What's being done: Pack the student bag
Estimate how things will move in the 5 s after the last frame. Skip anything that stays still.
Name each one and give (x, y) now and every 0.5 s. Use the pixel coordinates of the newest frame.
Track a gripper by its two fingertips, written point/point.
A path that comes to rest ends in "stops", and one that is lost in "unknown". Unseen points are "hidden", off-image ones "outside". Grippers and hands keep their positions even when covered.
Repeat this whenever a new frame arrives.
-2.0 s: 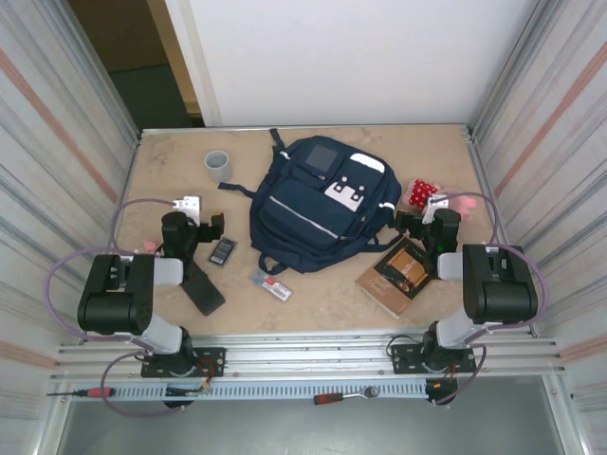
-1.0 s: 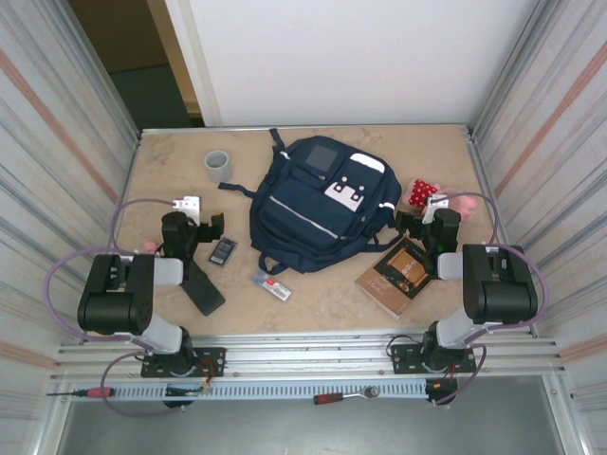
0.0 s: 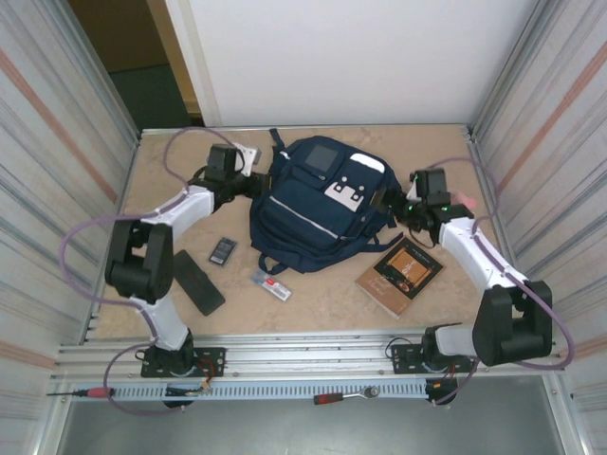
navy blue backpack: (322, 204) (316, 203) (310, 202) (305, 213) (305, 213) (305, 213) (303, 211) (292, 212) (282, 214) (278, 215) (278, 216)
robot's left gripper: (255, 177)/(267, 180) (270, 212)/(275, 213) (271, 229)/(276, 230) (261, 235)/(276, 240) (306, 224)/(313, 247) (336, 231)/(336, 254) (334, 235)/(334, 237) (313, 212)/(313, 213) (291, 205)/(291, 206) (287, 201)/(287, 202) (287, 201)/(287, 202)
robot's right gripper: (377, 201)/(400, 213) (358, 222)/(373, 233) (351, 205)/(365, 215) (348, 208)/(368, 222) (373, 209)/(392, 222) (378, 212)/(397, 224) (379, 216)/(399, 228) (369, 222)/(391, 228) (352, 225)/(368, 218) (345, 243)/(358, 239) (340, 232)/(344, 230)

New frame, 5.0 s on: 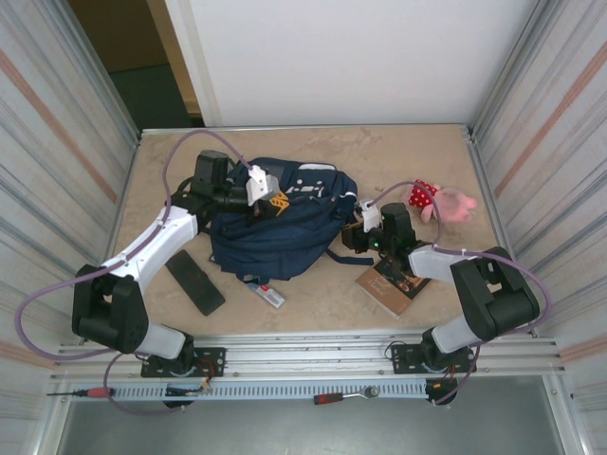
navy blue backpack: (278, 216) (279, 216) (286, 213) (290, 211) (298, 203) (300, 199) (303, 198) (307, 198) (309, 194) (312, 190) (318, 190)
robot's left gripper: (287, 201)/(287, 202) (288, 197)/(288, 198) (298, 195)/(298, 196) (305, 194)/(305, 195) (320, 184)/(320, 184) (325, 181)/(325, 182) (302, 179)/(316, 203) (306, 198)/(314, 226) (313, 211)/(313, 212) (320, 197)/(321, 198) (322, 194)/(322, 194)
robot's right gripper: (340, 232)/(344, 230) (340, 237)/(341, 237) (334, 244)/(334, 244) (331, 237)/(331, 237) (333, 237)/(333, 237) (315, 236)/(315, 236) (345, 242)/(345, 242) (348, 242)/(348, 242) (356, 238)/(356, 238) (341, 237)/(341, 237) (335, 232)/(348, 239)

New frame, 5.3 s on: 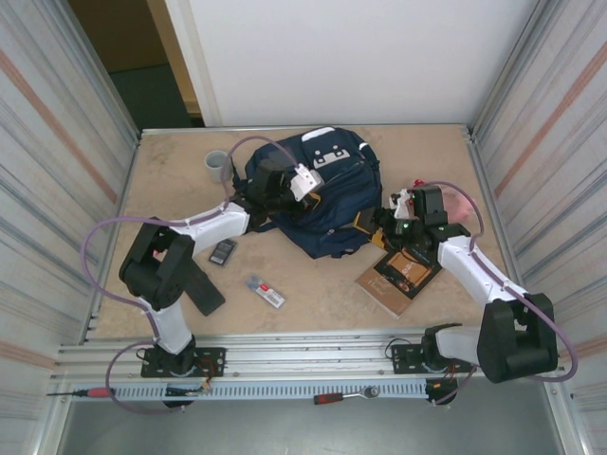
navy blue backpack: (321, 191) (324, 196) (325, 199) (323, 201) (323, 202) (323, 203) (324, 204) (324, 206) stops
robot's left gripper: (318, 194)/(319, 195) (321, 199)/(321, 200) (301, 186)/(314, 199) (303, 242)/(318, 249) (316, 246)/(325, 250) (317, 245)/(322, 247) (297, 247)/(297, 247) (310, 251)/(322, 256) (308, 239)/(321, 241) (310, 244)/(310, 244) (310, 244)/(310, 244)
robot's right gripper: (354, 223)/(366, 235) (345, 205)/(350, 212) (340, 207)/(340, 208) (338, 208)/(339, 208) (337, 207)/(337, 207) (336, 206)/(336, 206) (346, 205)/(347, 205) (336, 205)/(337, 205) (328, 204)/(329, 204) (330, 207)/(331, 207) (340, 204)/(340, 204)

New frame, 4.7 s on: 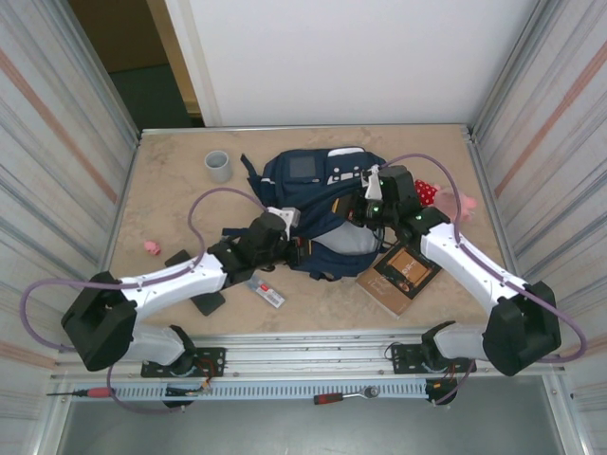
navy blue backpack: (325, 210) (326, 210) (327, 211) (328, 213) (330, 213) (335, 215) (338, 218) (341, 221) (339, 221) (331, 216) (321, 198)
robot's left gripper: (308, 243)/(308, 243) (314, 244)/(314, 244) (315, 249)/(315, 249) (306, 252)/(307, 252) (309, 258)/(311, 259) (303, 255)/(303, 255) (309, 253)/(309, 253) (293, 238)/(294, 238) (275, 212)/(276, 212) (257, 197)/(271, 197) (240, 206)/(257, 204)
robot's right gripper: (334, 207)/(335, 207) (330, 208)/(330, 208) (338, 209)/(339, 210) (338, 212)/(338, 212) (335, 212)/(336, 212) (353, 207)/(355, 209) (338, 230)/(345, 236) (360, 194)/(360, 194) (358, 175)/(358, 176) (341, 176)/(342, 177) (323, 170)/(324, 170)

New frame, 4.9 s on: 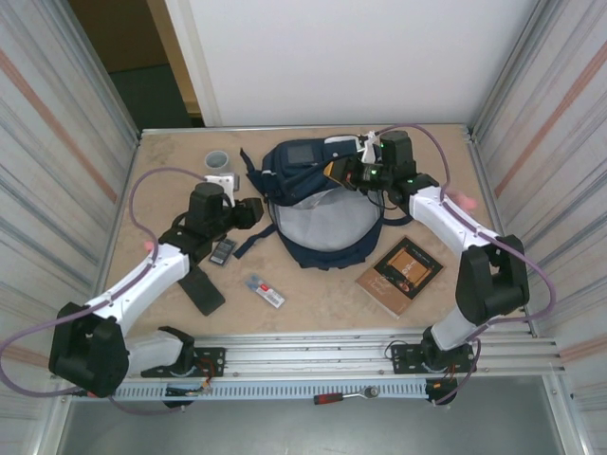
brown and black book: (399, 276) (399, 276) (399, 276) (399, 276) (399, 276) (399, 276) (399, 275) (395, 272) (392, 270) (390, 268) (388, 265)
robot's left gripper: (242, 202)/(258, 201) (241, 208)/(257, 206) (251, 216)/(265, 214) (262, 214)/(278, 215) (338, 223)/(349, 227) (375, 252)/(385, 256) (376, 260)/(386, 264) (374, 261)/(384, 263) (366, 252)/(376, 256) (366, 255)/(376, 259) (371, 254)/(380, 254)
robot's right gripper: (326, 171)/(327, 171) (312, 177)/(314, 178) (319, 216)/(330, 227) (328, 227)/(347, 239) (403, 252)/(419, 271) (405, 281)/(419, 299) (404, 290)/(412, 299) (402, 289)/(407, 295) (399, 287)/(403, 292) (396, 285)/(399, 289) (394, 284)/(397, 287)

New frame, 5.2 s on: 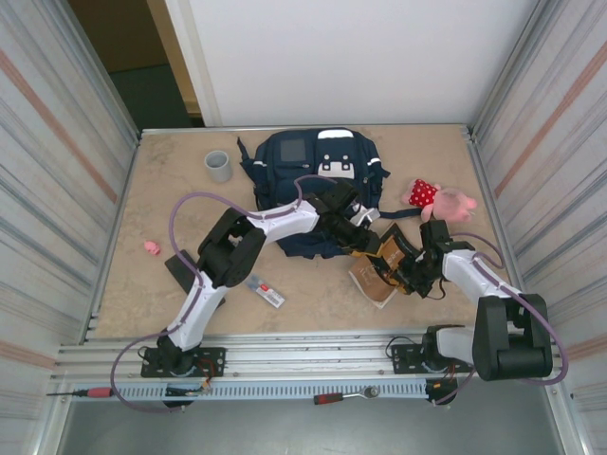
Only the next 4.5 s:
brown and black book: (387, 264) (384, 241) (373, 219) (351, 196) (356, 195) (360, 194) (361, 202) (352, 233) (330, 260) (323, 251)
robot's left gripper: (374, 256)/(382, 255) (367, 248)/(370, 249) (349, 214)/(351, 216) (330, 200)/(331, 202) (331, 200)/(331, 202) (332, 196)/(333, 198) (331, 194)/(333, 202) (296, 207)/(305, 238) (299, 242)/(298, 277) (298, 247)/(298, 252)
robot's right gripper: (392, 282)/(395, 285) (393, 262)/(404, 274) (397, 214)/(422, 222) (368, 209)/(387, 208) (359, 209)/(371, 203) (362, 222)/(368, 209) (367, 212)/(369, 210) (362, 242)/(364, 239) (346, 274)/(347, 269) (345, 262)/(349, 243)

